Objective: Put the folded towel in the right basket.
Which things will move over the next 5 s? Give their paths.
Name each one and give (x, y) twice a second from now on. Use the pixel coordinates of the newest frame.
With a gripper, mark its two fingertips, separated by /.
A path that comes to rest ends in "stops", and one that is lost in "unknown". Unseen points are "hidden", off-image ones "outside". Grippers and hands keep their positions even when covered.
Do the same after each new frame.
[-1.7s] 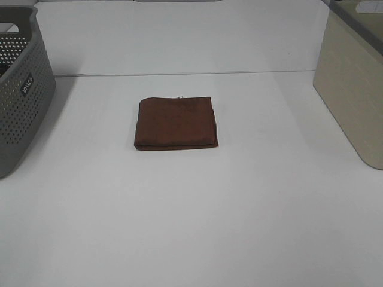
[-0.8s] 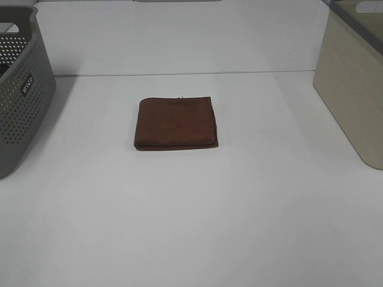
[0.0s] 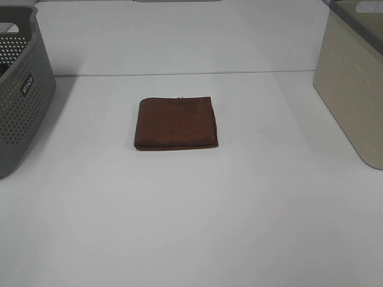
black robot gripper: outside outside outside outside outside outside outside (257, 43)/(283, 47) (221, 93)/(245, 100) (208, 114)/(230, 124) (199, 120)/(216, 126)

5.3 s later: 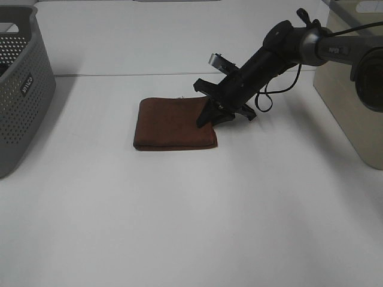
folded brown towel: (175, 123) (194, 105) (252, 29) (275, 7) hidden hidden hidden hidden hidden hidden hidden
black robot gripper: (199, 126)/(210, 126) (207, 93)/(217, 91) (258, 6)/(264, 4) outside outside outside outside outside outside outside outside

